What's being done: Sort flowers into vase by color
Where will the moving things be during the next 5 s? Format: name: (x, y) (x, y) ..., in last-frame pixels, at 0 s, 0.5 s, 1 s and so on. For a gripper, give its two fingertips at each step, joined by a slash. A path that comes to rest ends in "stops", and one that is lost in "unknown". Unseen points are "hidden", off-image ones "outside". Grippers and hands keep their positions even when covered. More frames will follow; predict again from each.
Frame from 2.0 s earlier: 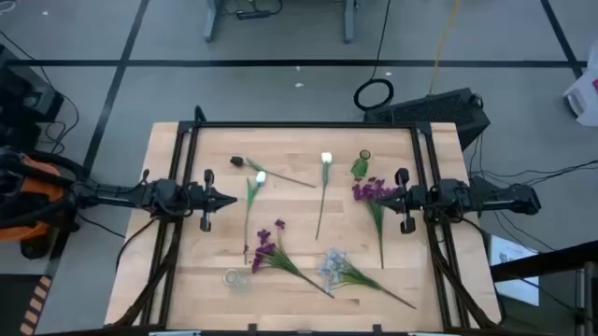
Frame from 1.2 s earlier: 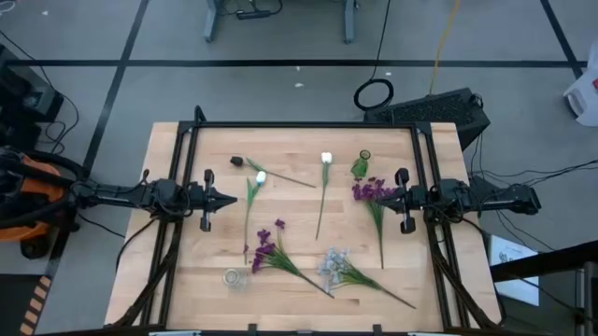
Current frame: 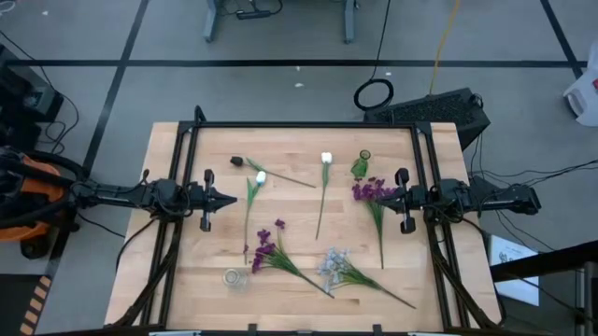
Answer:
robot's left gripper: (237, 201)/(237, 201) (237, 201)/(237, 201) (237, 201)/(237, 201) (237, 200)/(237, 200) (237, 200)/(237, 200) (237, 200)/(237, 200) (237, 200)/(237, 200) (237, 199)/(237, 199) (237, 199)/(237, 199) (234, 188)/(234, 188) (230, 176)/(230, 176)
robot's right gripper: (375, 201)/(375, 201) (375, 201)/(375, 201) (375, 201)/(375, 201) (375, 201)/(375, 201) (379, 200)/(379, 200) (386, 190)/(386, 190) (386, 178)/(386, 178) (380, 172)/(380, 172) (364, 180)/(364, 180) (351, 187)/(351, 187) (338, 196)/(338, 196)

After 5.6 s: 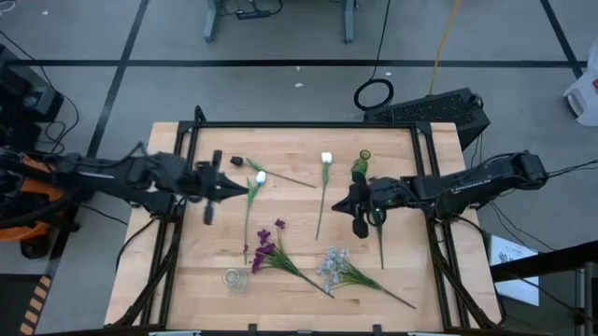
purple flower bunch: (279, 258) (279, 258) (279, 258) (279, 258) (279, 258) (279, 258) (279, 257) (279, 256) (278, 254) (281, 259) (299, 256)
robot's left gripper: (252, 191)/(252, 191) (287, 210)/(287, 210) (288, 207)/(288, 207) (281, 217)/(281, 217) (271, 224)/(271, 224) (268, 229)/(268, 229) (267, 229)/(267, 229) (267, 229)/(267, 229) (267, 229)/(267, 229) (265, 223)/(265, 223) (259, 222)/(259, 222)
robot's right gripper: (331, 209)/(331, 209) (334, 214)/(334, 214) (326, 220)/(326, 220) (302, 245)/(302, 245) (288, 261)/(289, 255) (287, 267)/(291, 251) (283, 268)/(286, 254) (285, 263)/(287, 257) (284, 261)/(284, 260) (286, 269)/(286, 269) (314, 263)/(314, 263)

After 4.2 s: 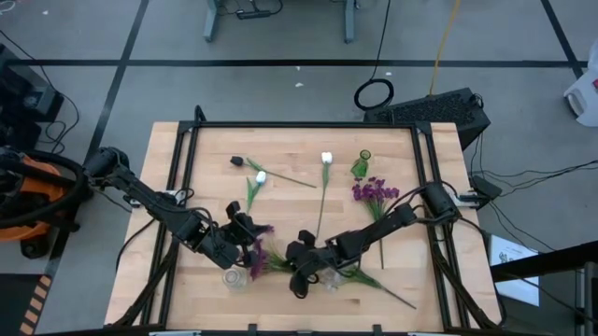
purple flower bunch: (278, 259) (283, 259) (309, 255) (312, 224) (299, 226) (288, 228) (286, 231) (287, 234) (294, 237) (302, 239) (314, 233)
robot's left gripper: (267, 228)/(267, 228) (261, 221)/(261, 221) (260, 223)/(260, 223) (275, 244)/(275, 246) (291, 242)/(292, 259) (302, 248)/(302, 266) (305, 254)/(304, 265) (303, 259)/(303, 260) (302, 257)/(302, 258) stops
robot's right gripper: (282, 265)/(282, 265) (294, 265)/(294, 265) (327, 263)/(327, 263) (319, 237)/(319, 237) (299, 236)/(299, 236) (295, 242)/(295, 242) (294, 243)/(294, 243) (295, 249)/(296, 244) (304, 259)/(310, 238) (293, 255)/(297, 235) (295, 246)/(295, 243)

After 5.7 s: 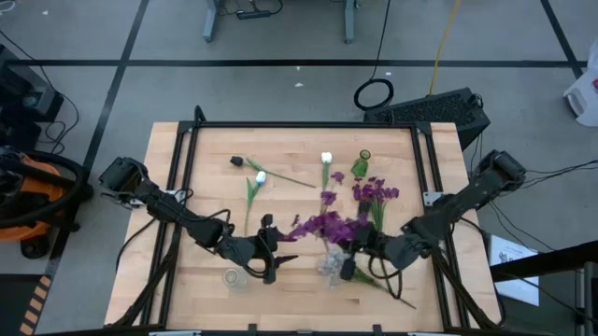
purple flower bunch: (332, 224) (368, 199) (387, 198) (391, 202) stops
robot's left gripper: (297, 240)/(298, 255) (296, 237)/(298, 252) (295, 237)/(297, 252) (295, 237)/(297, 252) (295, 237)/(297, 252) (295, 236)/(297, 251) (285, 209)/(293, 222) (262, 198)/(272, 205) (242, 200)/(253, 205) (246, 204)/(257, 210) (247, 207)/(254, 210)
robot's right gripper: (322, 229)/(322, 228) (361, 211)/(362, 210) (378, 208)/(379, 207) (386, 210)/(387, 209) (387, 209)/(389, 208) (388, 214)/(394, 212) (378, 219)/(387, 213) (356, 216)/(364, 207) (352, 221)/(360, 211) stops

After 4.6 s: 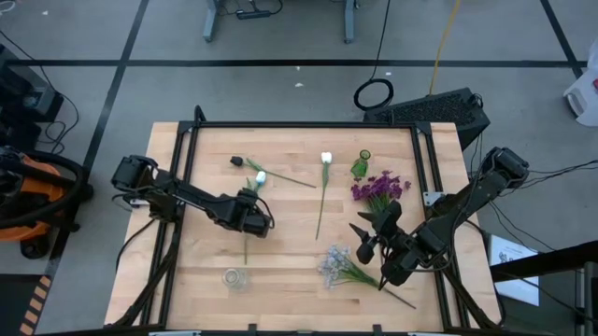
pale blue-white tulip: (251, 207) (252, 207) (265, 213) (278, 220) (284, 222) (285, 222) (288, 224) stops
robot's left gripper: (245, 205)/(256, 211) (248, 207)/(252, 209) (275, 211)/(275, 211) (282, 222)/(283, 222) (285, 223)/(286, 223) (285, 222)/(286, 222) (282, 216)/(290, 221) (283, 207)/(289, 219) (282, 210)/(287, 222) (280, 217)/(285, 229) (280, 219)/(285, 232)
robot's right gripper: (350, 223)/(357, 213) (350, 223)/(357, 214) (350, 223)/(357, 213) (349, 225)/(356, 214) (347, 230)/(354, 220) (341, 224)/(348, 215) (335, 211)/(343, 204) (317, 203)/(325, 198) (318, 196)/(327, 192) (322, 194)/(330, 191) (326, 192)/(327, 192)

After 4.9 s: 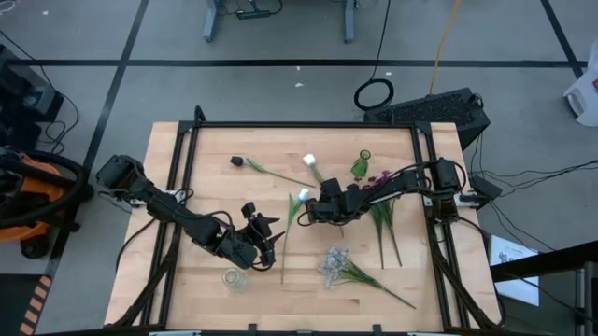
white tulip: (324, 188) (322, 182) (312, 194) (309, 207) (304, 214) (302, 215) (299, 216) (301, 216) (311, 217) (309, 220) (297, 223)
robot's left gripper: (280, 219)/(285, 232) (280, 218)/(285, 230) (278, 211)/(285, 222) (288, 215)/(295, 226) (291, 216)/(297, 226) (299, 216)/(306, 229) (303, 222)/(309, 237) (305, 226)/(308, 234) (307, 228)/(307, 228) (306, 229)/(306, 229) (297, 235)/(297, 235)
robot's right gripper: (326, 193)/(327, 192) (324, 187)/(324, 187) (316, 206)/(316, 206) (316, 224)/(316, 224) (308, 230)/(308, 230) (308, 229)/(308, 229) (306, 231)/(306, 231) (306, 231)/(306, 231) (303, 235)/(303, 235) (299, 241)/(302, 238) (313, 255)/(319, 242)

